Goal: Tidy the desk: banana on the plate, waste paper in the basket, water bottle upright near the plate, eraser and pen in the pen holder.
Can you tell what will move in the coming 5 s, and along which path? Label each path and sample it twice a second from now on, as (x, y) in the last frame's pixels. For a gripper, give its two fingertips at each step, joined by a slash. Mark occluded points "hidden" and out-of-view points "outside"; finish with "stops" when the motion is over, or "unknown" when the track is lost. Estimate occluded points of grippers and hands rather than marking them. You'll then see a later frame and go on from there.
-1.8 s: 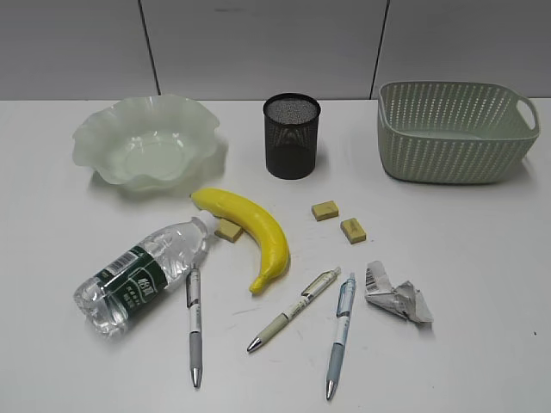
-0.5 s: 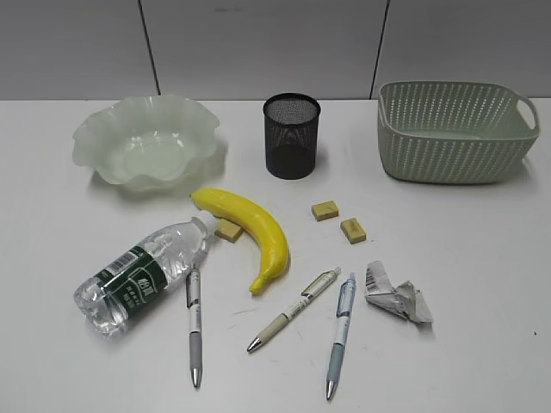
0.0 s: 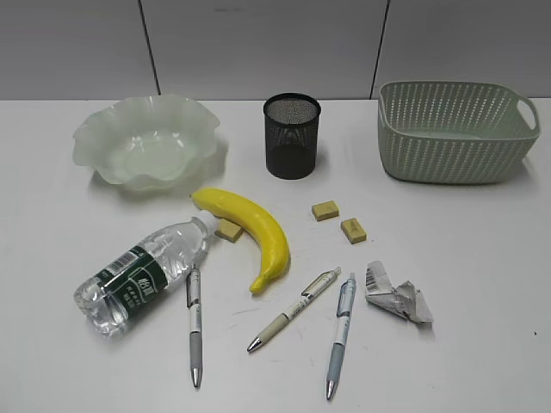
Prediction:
yellow banana: (250, 232) (250, 232) (250, 232) (250, 232) (250, 232) (253, 228) (256, 225) (259, 141) (239, 104) (201, 124) (164, 143)
small tan eraser: (228, 230) (228, 230) (228, 230) (228, 230) (227, 231) (222, 236) (216, 242) stops
robot's left gripper: outside outside (94, 113)/(113, 106) (238, 180)/(266, 173) (238, 218)/(277, 208) (250, 254)/(287, 242) (268, 255)/(291, 246) (280, 174)/(306, 165) (147, 59)/(174, 60) (110, 114)/(132, 117) (135, 132)/(157, 135)

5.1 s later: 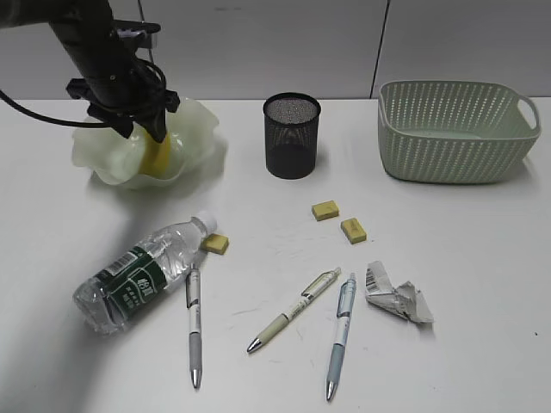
crumpled waste paper: (398, 295) (398, 295) (398, 295) (398, 295) (398, 295) (398, 295) (398, 295) (398, 296) (400, 300) (412, 267) (430, 181)
robot's left gripper: (130, 133)/(158, 137) (85, 80)/(124, 86) outside outside stops
robot's right gripper: outside outside outside outside outside outside (485, 211)/(511, 188) (401, 274)/(438, 253) (384, 300)/(414, 284) (394, 280)/(400, 277) (454, 93)/(461, 89)

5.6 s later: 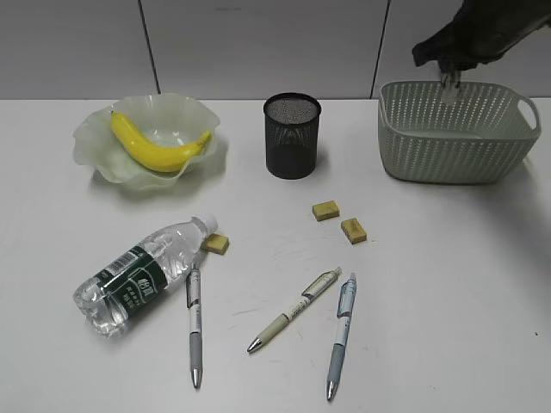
crumpled waste paper: (450, 83) (414, 120) (408, 134) stops
clear water bottle with green label: (143, 274) (143, 274) (143, 274) (143, 274) (143, 274) (143, 274) (143, 274) (143, 274) (143, 274) (143, 274) (140, 263)
robot's left gripper: outside outside outside outside outside outside outside (73, 171)/(113, 184) (122, 229)/(161, 254) (131, 255)/(167, 280) (134, 253)/(164, 272)
robot's right gripper: (447, 61)/(454, 59) (404, 91)/(434, 84) (441, 86)/(489, 75) outside outside outside stops

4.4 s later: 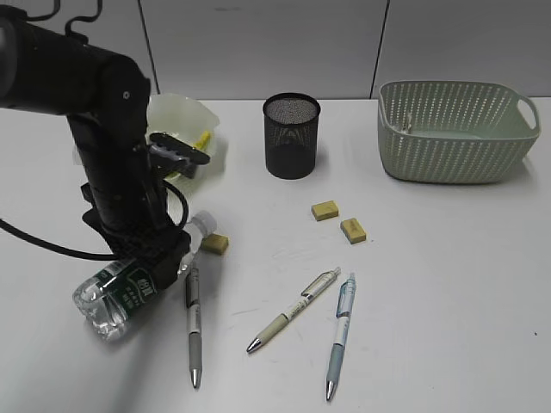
clear water bottle with green label: (143, 274) (142, 274) (133, 206) (94, 199) (76, 202) (121, 209) (130, 199) (128, 200) (122, 207) stops
robot's left gripper: (128, 254)/(166, 280) (135, 257)/(165, 277) (120, 194)/(156, 211) (73, 178)/(116, 189) (52, 192)/(95, 196) (104, 209)/(143, 215) (107, 198)/(145, 202) (110, 200)/(149, 207) (93, 201)/(139, 209) (46, 202)/(96, 208) outside/(8, 202)

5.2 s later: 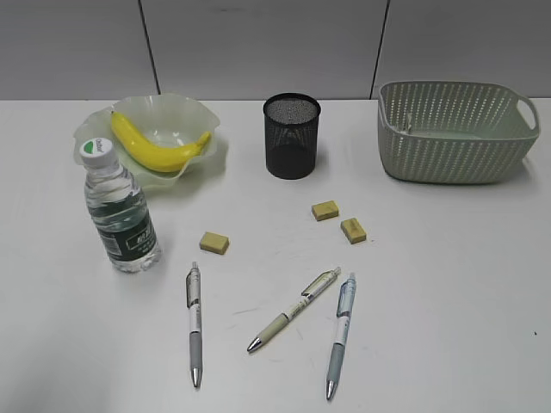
blue pen: (341, 336) (341, 336) (341, 336) (341, 336) (341, 336) (341, 336) (341, 336) (341, 336) (342, 336) (354, 337) (364, 244)
robot's right gripper: outside outside outside (538, 163)/outside (410, 227)/(460, 222) (349, 257)/(395, 254) (327, 278)/(370, 276) (323, 301)/(364, 299) (331, 318)/(358, 316) (340, 318)/(351, 316) (354, 225)/(366, 223)

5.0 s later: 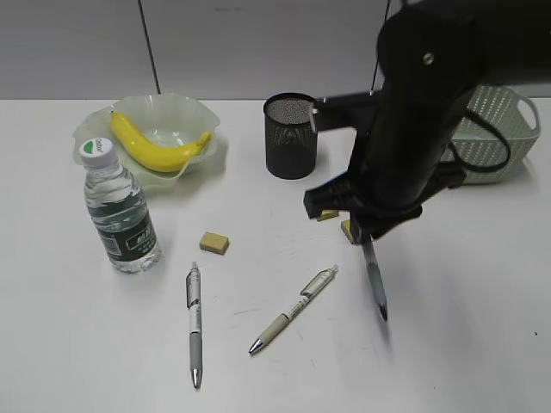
blue pen: (369, 256) (299, 112) (282, 49) (287, 81) (293, 112) (298, 120) stops
robot's left gripper: outside outside outside outside outside outside outside outside outside (17, 212)/(57, 215) (142, 281)/(181, 273)
robot's right gripper: (356, 241)/(368, 239) (286, 59)/(296, 56) (281, 37)/(290, 34) (286, 70)/(294, 67) (280, 72)/(312, 62) (389, 40)/(429, 26) (495, 76)/(541, 62) outside outside stops

